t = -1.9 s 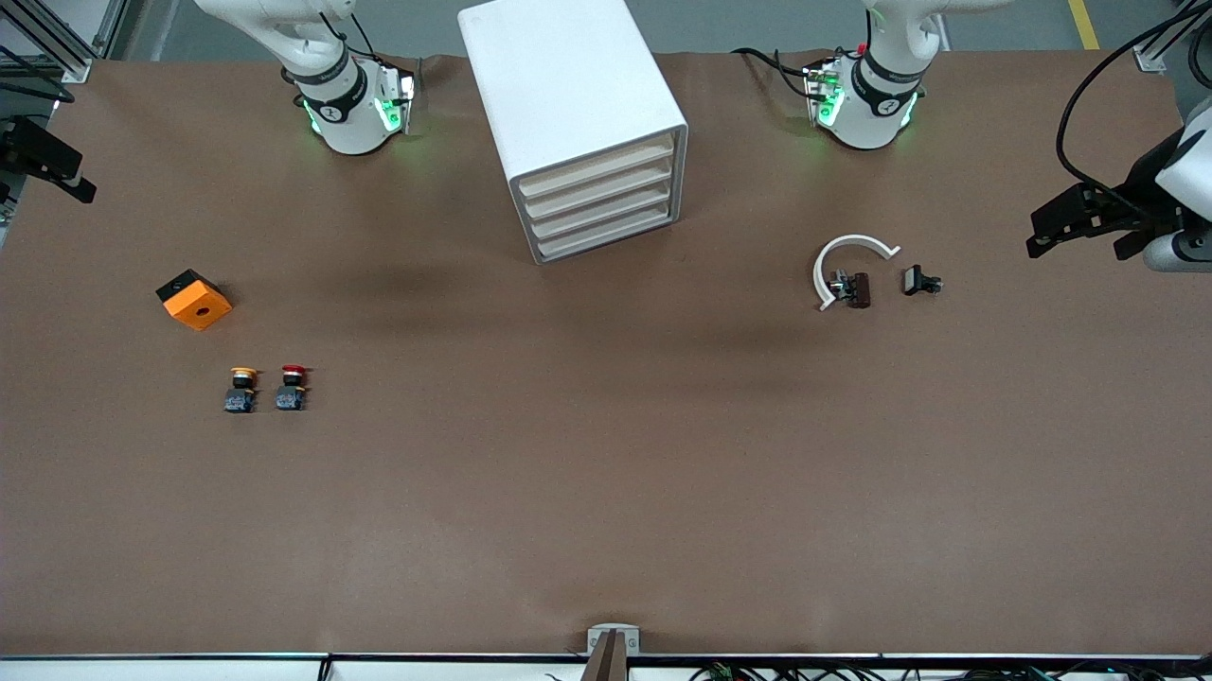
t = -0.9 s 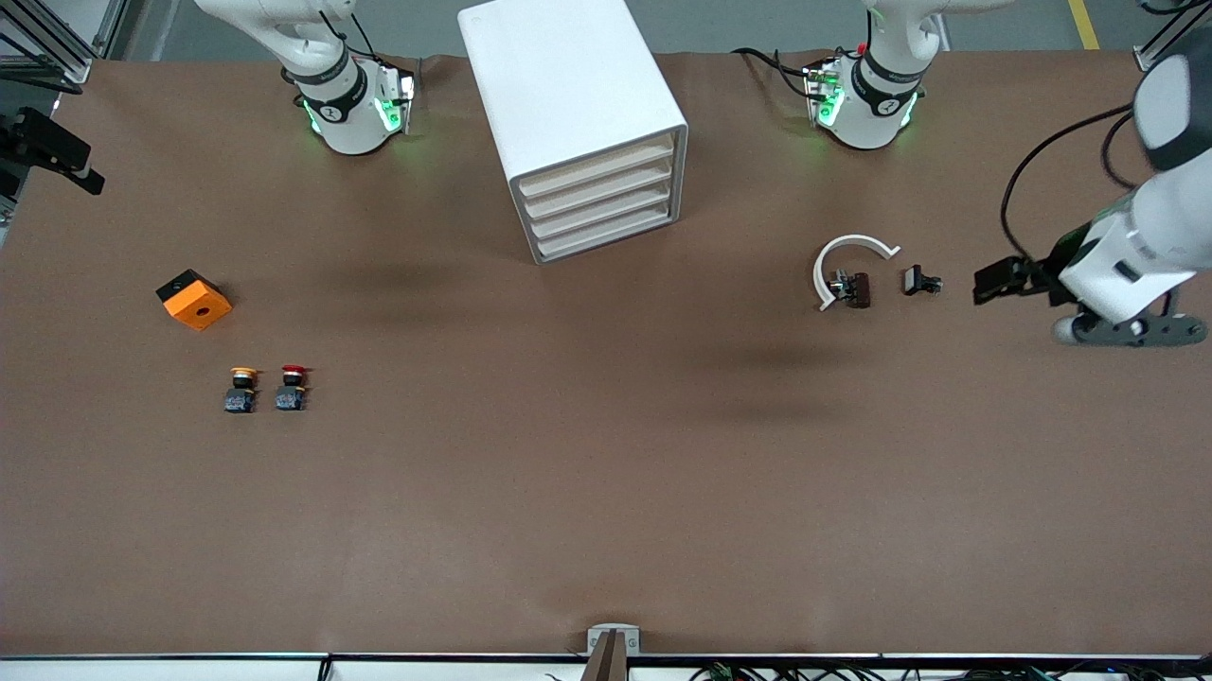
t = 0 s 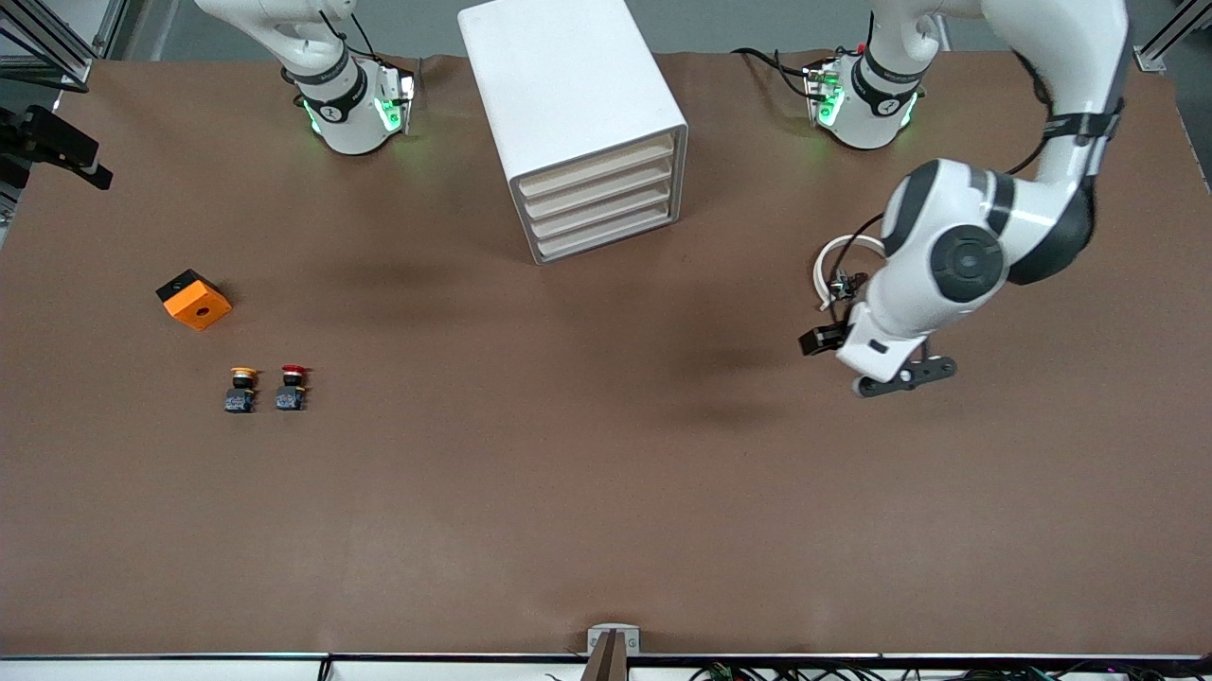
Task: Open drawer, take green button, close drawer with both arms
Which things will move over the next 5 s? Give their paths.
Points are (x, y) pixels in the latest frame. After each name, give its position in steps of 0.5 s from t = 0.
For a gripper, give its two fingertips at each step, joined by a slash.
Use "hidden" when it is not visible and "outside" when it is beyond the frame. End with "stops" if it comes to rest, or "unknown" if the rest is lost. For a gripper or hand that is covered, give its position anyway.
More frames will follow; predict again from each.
robot's left gripper: (811, 349)/(866, 334) (727, 344)/(766, 306) (701, 335)/(718, 286) (681, 302)/(684, 261) (662, 265)/(661, 236) (653, 231)/(653, 214) (653, 224)/(653, 210) (652, 217)/(650, 203) (643, 210)/(641, 196) (637, 198)/(636, 190) (637, 197)/(636, 192)
robot's right gripper: (29, 181)/(106, 182) (29, 180)/(106, 182) (29, 180)/(106, 182) (27, 180)/(105, 182) (27, 180)/(104, 182) (23, 182)/(101, 184) (20, 183)/(99, 185) (19, 183)/(98, 185) (18, 182)/(97, 185) (7, 183)/(87, 187) (42, 221)/(116, 225)

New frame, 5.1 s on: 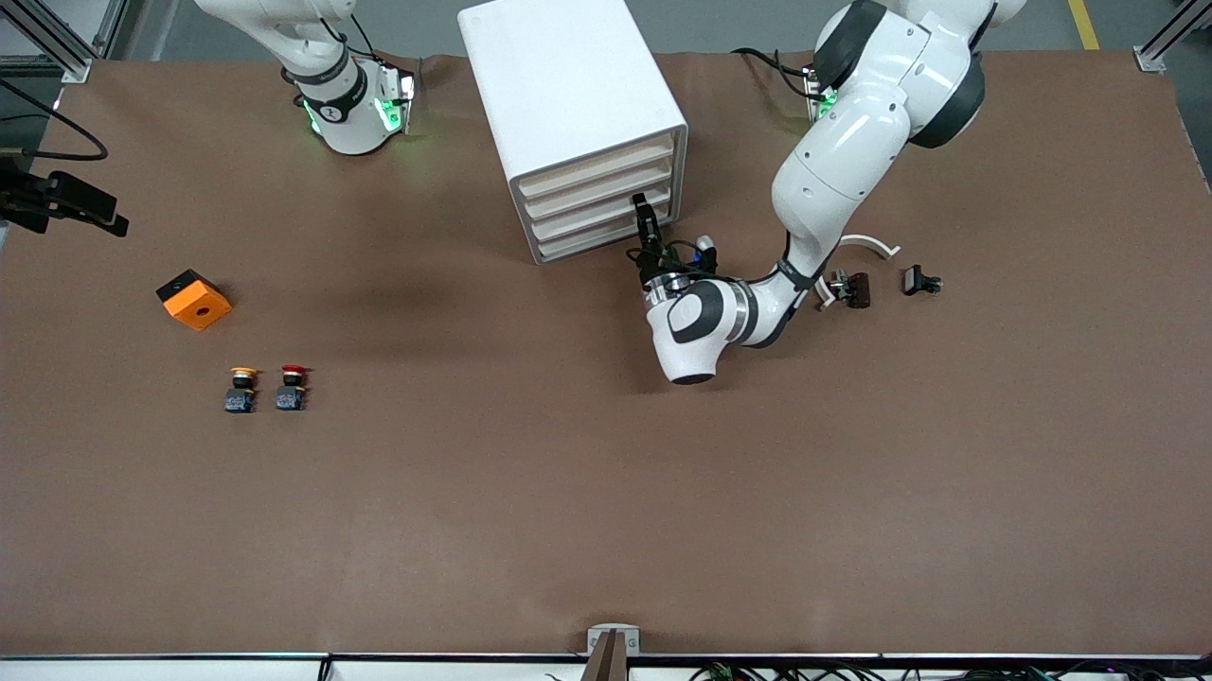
white drawer: (585, 159) (602, 200) (614, 231) (618, 242) (620, 249) stops
green push button: hidden (619, 210) (632, 241) (636, 252) (638, 259) (640, 265) (640, 267) (640, 267) (640, 267) (640, 268) (637, 284)
robot's left gripper: (638, 198)/(637, 194) (655, 233)/(654, 229) (666, 266)/(665, 261) (673, 296)/(672, 292) (672, 304)/(670, 291) (676, 316)/(673, 288) (674, 318)/(676, 285) (686, 325)/(705, 283) (700, 357)/(728, 314) (692, 403)/(727, 366) (692, 434)/(732, 403)
robot's right gripper: (49, 225)/(123, 229) (75, 254)/(145, 257) (73, 267)/(142, 275) (191, 254)/(244, 286) (402, 240)/(443, 284) (547, 247)/(585, 286) (593, 261)/(631, 294) (604, 264)/(642, 295) (607, 266)/(644, 297) (618, 276)/(635, 290) (613, 290)/(629, 304)

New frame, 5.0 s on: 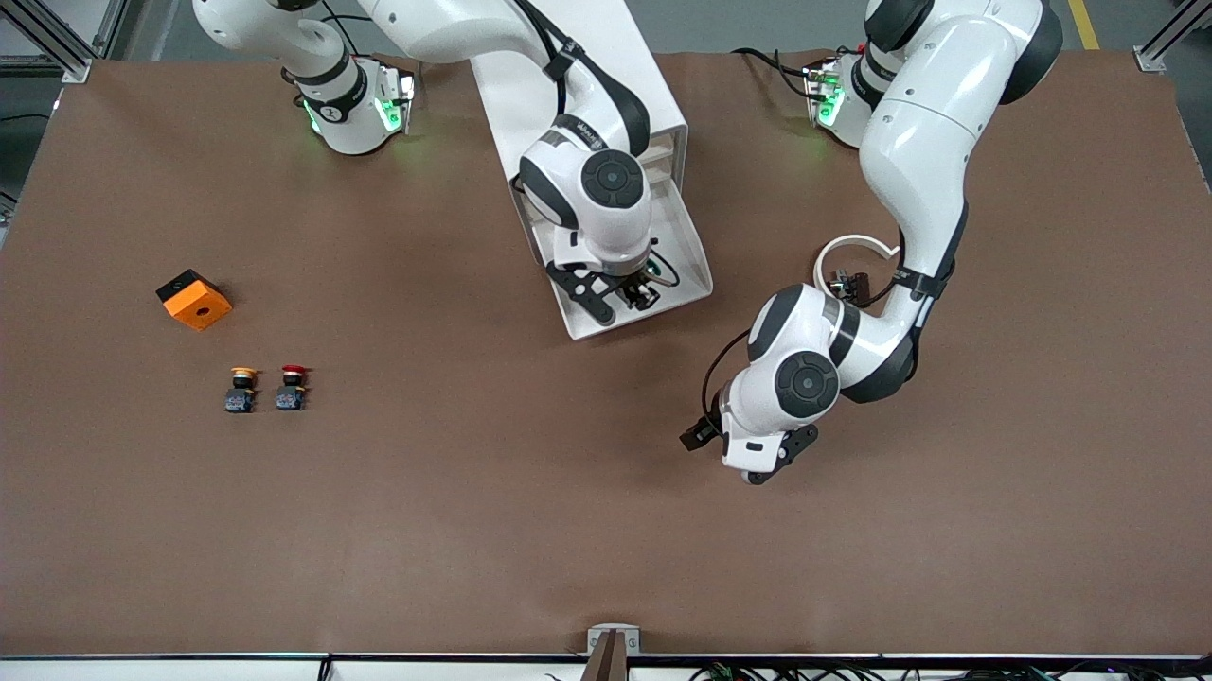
white drawer: (623, 257) (623, 257) (620, 249) (616, 241) (610, 224) (596, 187) (588, 167) stops
green push button: (640, 284) (556, 299) (474, 323) (391, 347) (332, 366) (339, 370) (341, 373) stops
robot's left gripper: (691, 434)/(731, 402) (681, 427)/(725, 401) (644, 393)/(691, 373) (617, 339)/(665, 323) (605, 298)/(652, 284) (596, 258)/(641, 243) (585, 237)/(629, 221) (581, 229)/(625, 211) (602, 276)/(645, 253) (682, 361)/(730, 337) (832, 374)/(888, 361)
robot's right gripper: (614, 289)/(631, 303) (531, 308)/(553, 321) (400, 352)/(424, 356) (320, 384)/(342, 382) (318, 388)/(339, 386) (325, 387)/(345, 386) (325, 393)/(346, 391) (331, 394)/(351, 393) (316, 397)/(358, 394) (289, 396)/(340, 393) (210, 365)/(268, 362)

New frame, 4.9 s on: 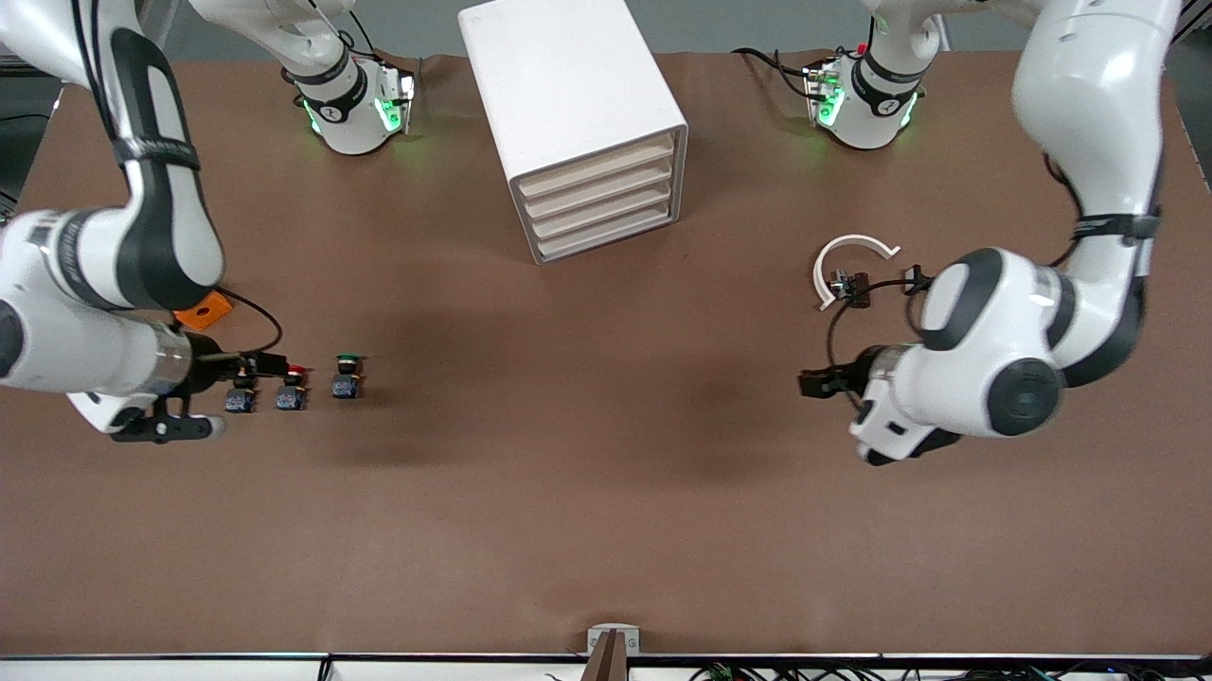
robot's left gripper: (803, 376)/(858, 360) (936, 342)/(998, 341) (997, 282)/(1067, 281) (1039, 243)/(1114, 240) (1055, 261)/(1133, 254) (1053, 279)/(1133, 273) (1037, 260)/(1116, 255) stops
robot's right gripper: (228, 374)/(285, 372) (138, 315)/(204, 313) (83, 291)/(159, 291) (9, 265)/(93, 270) outside/(83, 253) outside/(81, 223) outside/(73, 208) outside/(81, 195) (21, 185)/(100, 185) (23, 186)/(102, 185) (10, 189)/(92, 186)

